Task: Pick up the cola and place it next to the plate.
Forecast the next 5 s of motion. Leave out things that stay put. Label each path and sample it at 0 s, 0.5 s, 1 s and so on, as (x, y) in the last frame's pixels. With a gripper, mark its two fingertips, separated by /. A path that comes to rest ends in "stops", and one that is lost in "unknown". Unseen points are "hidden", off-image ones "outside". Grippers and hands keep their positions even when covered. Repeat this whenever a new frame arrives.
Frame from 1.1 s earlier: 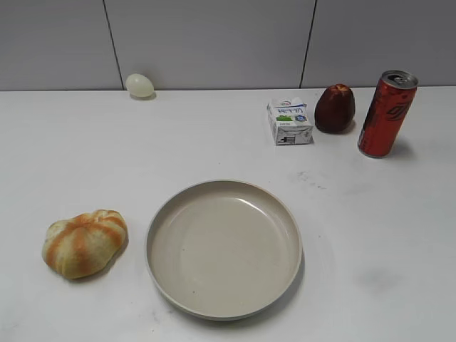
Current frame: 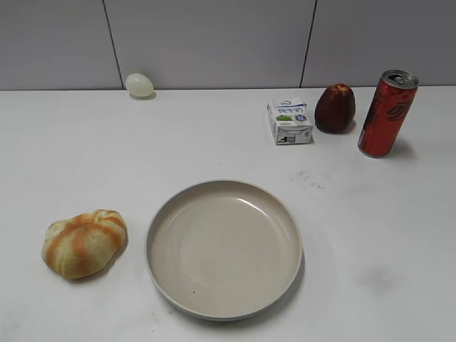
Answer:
red cola can: (388, 114) (388, 114) (388, 114) (389, 114) (390, 115) (391, 115) (373, 135) (354, 156) (341, 181) (335, 198) (332, 203)
black robot gripper: outside outside (390, 62)/(436, 61) (387, 72)/(431, 71) (383, 86)/(425, 85) (379, 100)/(419, 98) (359, 120)/(404, 114) (339, 140)/(389, 130) (326, 169)/(378, 157) (318, 192)/(369, 180) (311, 193)/(363, 183)

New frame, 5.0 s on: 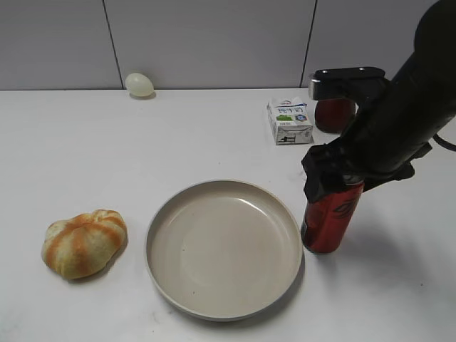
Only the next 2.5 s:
black robot gripper: (311, 202)/(363, 191) (320, 92)/(373, 87) (384, 55)/(423, 54) (443, 68)/(455, 67) outside outside

